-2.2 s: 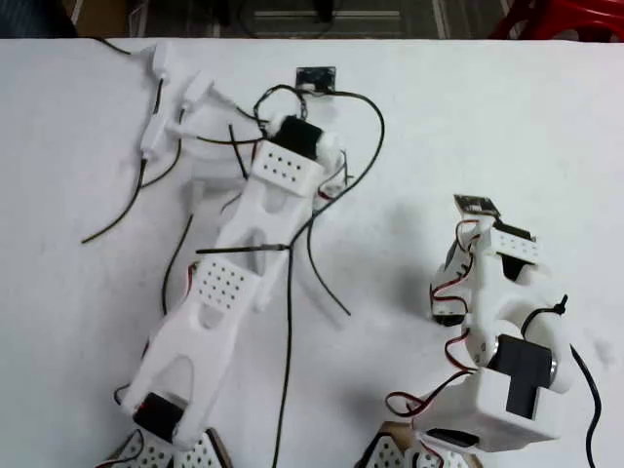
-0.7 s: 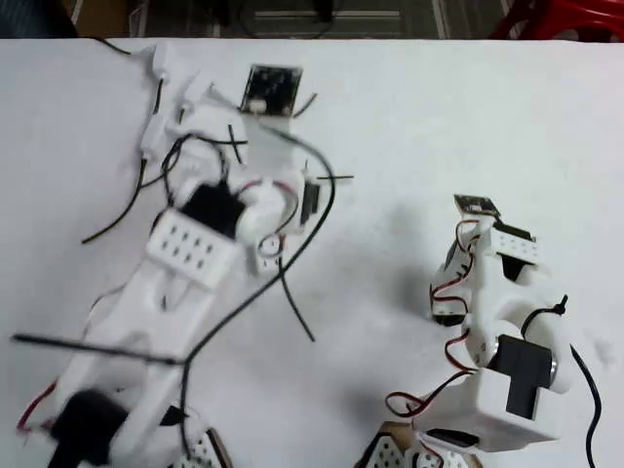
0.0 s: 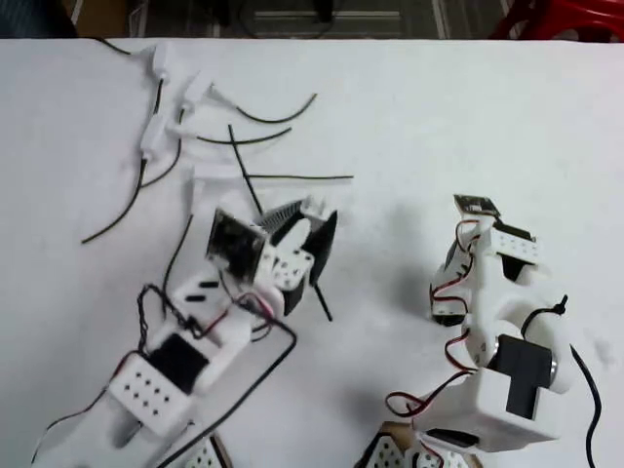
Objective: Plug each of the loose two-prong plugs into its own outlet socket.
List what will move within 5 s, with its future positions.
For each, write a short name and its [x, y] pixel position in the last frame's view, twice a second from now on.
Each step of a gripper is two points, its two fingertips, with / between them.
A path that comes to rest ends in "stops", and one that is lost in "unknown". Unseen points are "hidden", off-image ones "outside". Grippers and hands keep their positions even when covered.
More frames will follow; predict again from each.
white two-prong plug with black wire: [314, 239] [331, 275] [330, 273] [329, 272] [325, 268] [312, 270] [297, 276] [301, 273] [300, 273] [299, 274] [300, 265]
left gripper: [307, 200]/[337, 211] [342, 241]/[363, 259] [338, 240]/[360, 258] [333, 238]/[357, 257] [329, 235]/[352, 255] [323, 232]/[346, 253] [319, 231]/[342, 252] [323, 229]/[346, 250] [321, 230]/[343, 250] [324, 237]/[342, 253] [325, 237]/[339, 249]
right gripper: [450, 276]/[460, 279] [451, 271]/[462, 274] [427, 228]/[442, 225] [402, 185]/[422, 176] [347, 226]/[371, 213] [316, 255]/[337, 239] [323, 226]/[356, 206] [347, 224]/[356, 215] [297, 246]/[317, 228] [307, 226]/[326, 206] [329, 211]/[344, 196]

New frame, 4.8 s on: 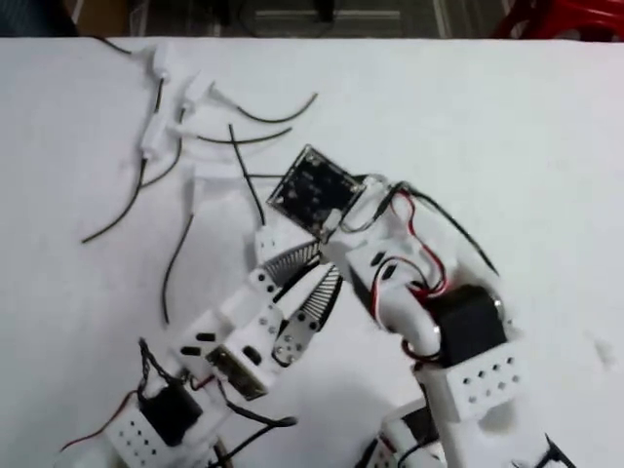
white two-prong plug with black wire: [299, 270] [301, 258] [301, 250] [297, 252] [290, 250] [285, 248] [292, 237] [292, 237] [299, 235] [342, 270] [342, 271]
left gripper: [329, 240]/[343, 254] [320, 232]/[334, 243] [313, 226]/[326, 236] [310, 226]/[323, 237] [305, 225]/[317, 236] [303, 221]/[312, 233] [302, 216]/[324, 226] [301, 218]/[324, 227] [304, 216]/[324, 225] [303, 223]/[308, 227] [328, 244]/[338, 252]
right gripper: [318, 217]/[334, 200] [345, 201]/[359, 189] [351, 195]/[363, 185] [310, 212]/[324, 195] [317, 203]/[331, 187] [335, 178]/[352, 168] [370, 178]/[383, 168] [373, 178]/[387, 168] [375, 177]/[389, 168] [375, 177]/[389, 168] [414, 205]/[427, 198]

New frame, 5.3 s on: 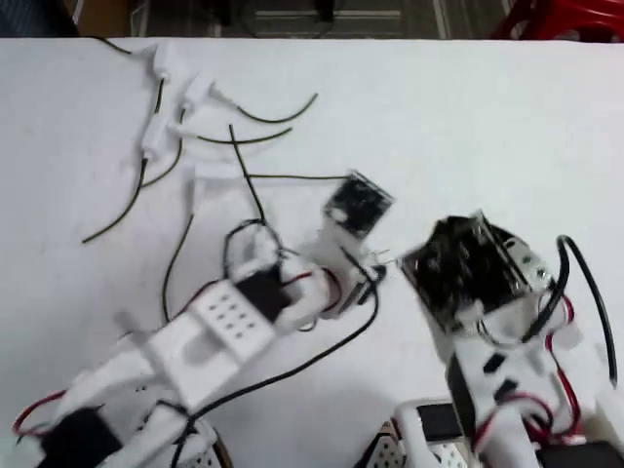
white two-prong plug with black wire: [342, 272] [342, 272] [327, 274] [328, 271] [329, 267] [334, 266] [337, 265] [341, 261] [345, 256] [336, 248] [327, 239]
left gripper: [342, 256]/[356, 267] [354, 260]/[371, 276] [346, 254]/[366, 272] [348, 251]/[366, 270] [349, 248]/[367, 268] [354, 247]/[371, 267] [360, 247]/[373, 265] [359, 240]/[374, 256] [358, 233]/[375, 248] [349, 215]/[368, 229] [340, 197]/[361, 211]
right gripper: [437, 222]/[449, 216] [449, 202]/[462, 198] [449, 202]/[462, 198] [448, 203]/[461, 199] [448, 205]/[460, 201] [448, 206]/[460, 202] [448, 206]/[460, 202] [478, 198]/[491, 196] [509, 191]/[523, 189] [547, 183]/[563, 182] [586, 175]/[604, 175]

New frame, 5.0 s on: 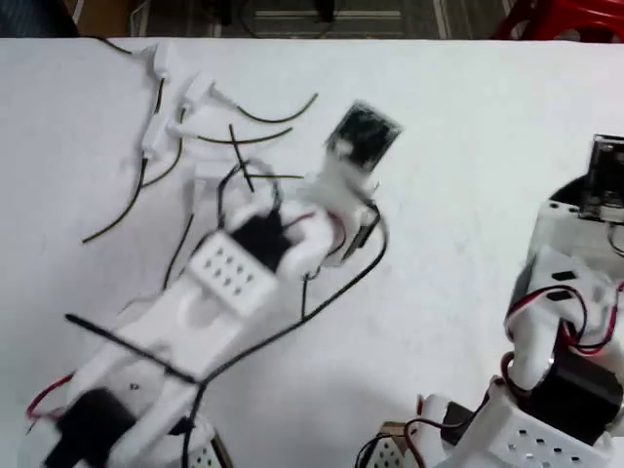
white two-prong plug with black wire: [327, 239] [346, 225] [346, 239] [349, 244] [359, 250] [346, 246] [354, 243] [349, 233] [334, 223] [325, 216] hidden
left gripper: [340, 197]/[361, 211] [348, 193]/[372, 207] [357, 214]/[376, 228] [362, 218]/[381, 234] [377, 223]/[394, 238] [365, 218]/[382, 233] [367, 222]/[381, 233] [360, 216]/[372, 225] [345, 205]/[356, 214] [315, 193]/[327, 201] [275, 183]/[287, 190]
right gripper: [586, 175]/[604, 175] [435, 180]/[452, 175] [351, 211]/[372, 198] [361, 206]/[380, 195] [394, 176]/[412, 169] [370, 200]/[387, 189] [393, 191]/[408, 185] [419, 189]/[433, 184] [431, 191]/[446, 186] [452, 208]/[466, 205] [461, 253]/[473, 254]

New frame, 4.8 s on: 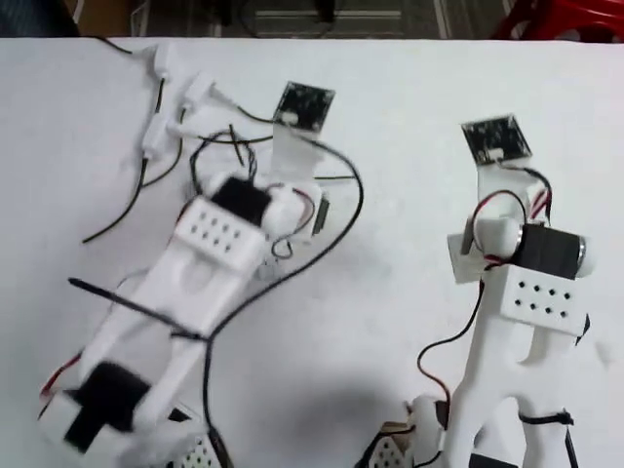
left gripper: [285, 185]/[296, 192] [260, 179]/[272, 186] [260, 196]/[271, 201] [255, 210]/[267, 214] [251, 208]/[262, 213] [262, 220]/[273, 224] [260, 222]/[272, 227] stops
right gripper: [472, 231]/[485, 232] [445, 285]/[456, 287] [441, 298]/[452, 300] [438, 309]/[449, 311] stops

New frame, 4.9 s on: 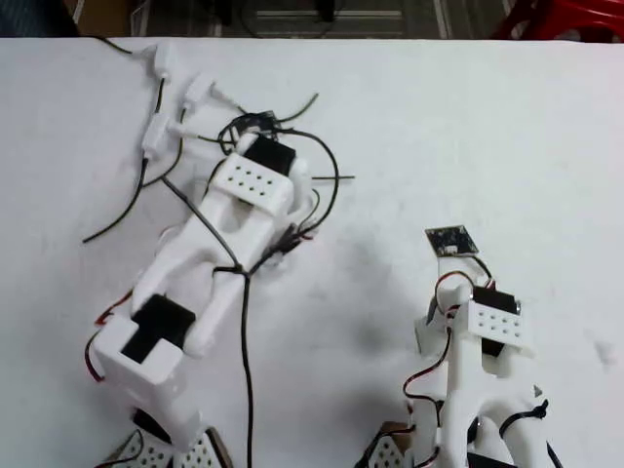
white outlet socket with black wire: [261, 226] [261, 226] [259, 224] hidden hidden hidden hidden hidden [196, 110] stops
left gripper: [259, 223]/[271, 228] [258, 229]/[270, 234] [253, 230]/[264, 235] [248, 225]/[260, 229] [244, 219]/[256, 224] [237, 207]/[249, 212] [219, 172]/[231, 176] [200, 140]/[215, 143] [178, 124]/[205, 129] [139, 152]/[195, 159] [109, 185]/[187, 196]
right gripper: [438, 309]/[449, 311] [438, 309]/[449, 311] [438, 309]/[449, 311] [438, 309]/[449, 311] [438, 309]/[449, 311] [438, 309]/[449, 311] [438, 309]/[449, 311] [438, 309]/[450, 311] [438, 306]/[450, 308] [432, 303]/[444, 305] [426, 301]/[438, 302]

